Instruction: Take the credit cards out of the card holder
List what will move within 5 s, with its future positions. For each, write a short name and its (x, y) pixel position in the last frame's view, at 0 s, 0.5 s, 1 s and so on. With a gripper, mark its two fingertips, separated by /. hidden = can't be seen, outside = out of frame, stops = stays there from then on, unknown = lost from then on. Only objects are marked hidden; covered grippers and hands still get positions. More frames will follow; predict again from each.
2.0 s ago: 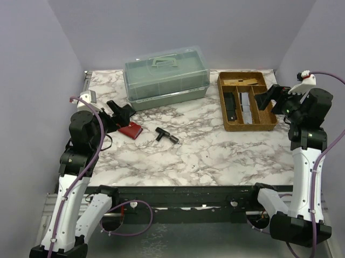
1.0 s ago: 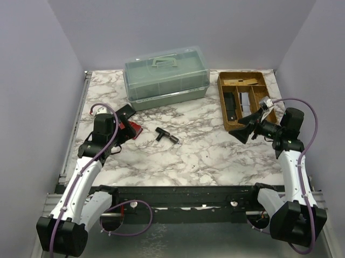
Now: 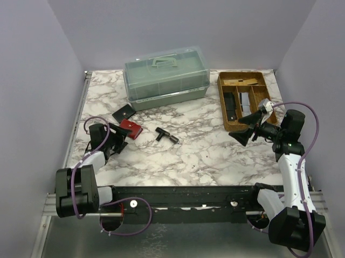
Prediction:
red card holder: (130, 129) (131, 128) (130, 127) (147, 131) (173, 141) (196, 153) (201, 157) (201, 159) (199, 160) (196, 159) (193, 157)
robot's left gripper: (127, 141)/(131, 130) (128, 135)/(131, 128) (129, 131)/(129, 131) (141, 135)/(141, 135) (182, 153)/(182, 153) (197, 158)/(197, 158) (198, 160)/(198, 160) (197, 161)/(197, 161) (194, 162)/(194, 162) (190, 161)/(190, 161) (188, 160)/(188, 160)
robot's right gripper: (230, 132)/(239, 120) (230, 132)/(239, 119) (230, 132)/(239, 119) (229, 135)/(236, 123) (214, 152)/(214, 133) (205, 165)/(202, 152) (204, 162)/(202, 153) (202, 158)/(202, 156) (202, 158)/(202, 158) (205, 159)/(205, 159) (211, 157)/(211, 157)

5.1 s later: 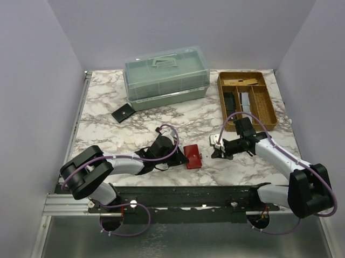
robot's left gripper: (188, 160)/(188, 160) (188, 160)/(188, 160) (186, 158)/(189, 157) (176, 149)/(186, 148) (183, 162)/(194, 165) (185, 160)/(197, 169) (186, 159)/(195, 166) (191, 163)/(192, 163) (179, 164)/(180, 164) (168, 162)/(174, 160) (167, 158)/(181, 157)
robot's right gripper: (211, 157)/(211, 157) (212, 156)/(212, 156) (209, 158)/(208, 152) (197, 147)/(197, 147) (197, 150)/(197, 150) (200, 153)/(200, 153) (201, 152)/(201, 152) (201, 152)/(201, 152) (197, 154)/(197, 154) stops

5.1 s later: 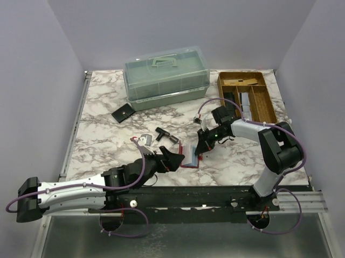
red card holder: (189, 155) (189, 156) hidden hidden hidden hidden (184, 157) stops
robot's left gripper: (169, 155)/(183, 155) (187, 153)/(201, 155) (188, 154)/(203, 158) (185, 153)/(198, 156) (182, 157)/(185, 157) (162, 159)/(170, 157) (176, 150)/(184, 150) (188, 155)/(198, 155) (183, 155)/(195, 157) (181, 156)/(193, 157) (178, 158)/(190, 158)

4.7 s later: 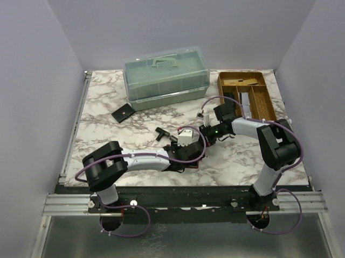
red card holder: (183, 157) (181, 158) (181, 159) (181, 159) (181, 159) (178, 159) (162, 160) (154, 161) (153, 163) stops
robot's left gripper: (181, 157)/(193, 158) (177, 159)/(190, 159) (179, 158)/(189, 158) (179, 158)/(189, 158) (181, 157)/(182, 157) (169, 159)/(174, 157) (157, 156)/(165, 153) (150, 158)/(158, 155) (146, 162)/(151, 159) (141, 165)/(151, 157) (146, 163)/(153, 155)
robot's right gripper: (196, 149)/(196, 149) (196, 149)/(196, 149) (196, 149)/(196, 149) (196, 149)/(196, 149) (194, 147)/(194, 147) (191, 151)/(191, 151) (189, 155)/(189, 155) (185, 152)/(186, 151) (162, 154)/(162, 153) (160, 159)/(160, 158) (160, 159)/(161, 157)

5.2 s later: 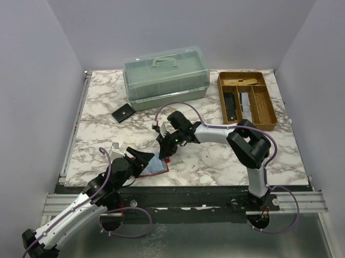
red card holder: (151, 164) (151, 166) (151, 166) (151, 166) (151, 166) (151, 167) (150, 167) (150, 167) (149, 169) stops
robot's left gripper: (147, 162)/(153, 154) (142, 167)/(151, 155) (139, 164)/(148, 154) (140, 152)/(147, 146) (151, 155)/(156, 152) (146, 165)/(149, 162) (144, 167)/(147, 164) (147, 162)/(149, 160) (143, 166)/(149, 160) (145, 168)/(153, 158) (147, 166)/(154, 159)

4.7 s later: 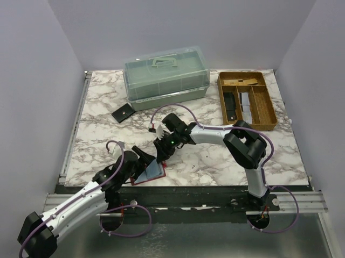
red card holder: (147, 170) (148, 171) (148, 171) (148, 171) (149, 171) (149, 171) (149, 171) (149, 170) (153, 163) (160, 153) (162, 152)
robot's left gripper: (145, 168)/(154, 158) (147, 166)/(154, 159) (146, 167)/(152, 161) (146, 167)/(152, 161) (146, 167)/(152, 160) (147, 167)/(153, 160) (147, 167)/(152, 160) (147, 166)/(153, 159) (143, 165)/(149, 158) (138, 159)/(147, 151) (158, 150)/(166, 146)
robot's right gripper: (157, 162)/(159, 160) (158, 163)/(159, 161) (159, 161)/(161, 157) (155, 167)/(157, 164) (154, 167)/(156, 165) (154, 167)/(156, 166) (154, 167)/(154, 167) (155, 164)/(155, 164) (160, 156)/(160, 156) (168, 146)/(168, 146) (170, 146)/(170, 146)

